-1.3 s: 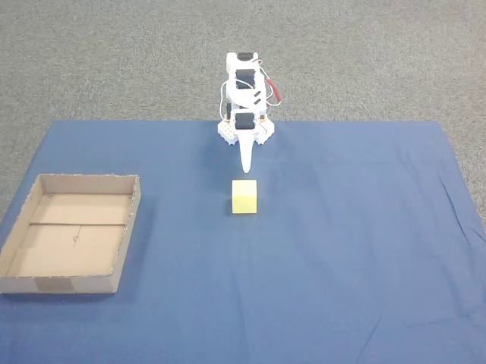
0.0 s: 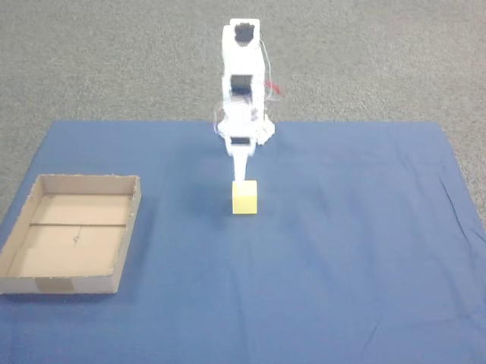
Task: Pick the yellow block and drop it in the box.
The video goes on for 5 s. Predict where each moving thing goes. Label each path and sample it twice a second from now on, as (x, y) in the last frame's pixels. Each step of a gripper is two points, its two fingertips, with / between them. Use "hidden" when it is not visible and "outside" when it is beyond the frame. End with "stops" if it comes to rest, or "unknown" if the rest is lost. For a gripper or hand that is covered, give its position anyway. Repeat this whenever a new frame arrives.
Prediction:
yellow block: (245, 196) (206, 172) (167, 147) (128, 123) (107, 178) (91, 222) stops
white robot gripper: (239, 184)/(240, 179) (196, 163)/(207, 161) (152, 142)/(173, 143) (109, 121)/(140, 124) (93, 167)/(126, 168) (106, 181)/(137, 181) (217, 102)/(229, 110) (245, 171)/(245, 167) stops

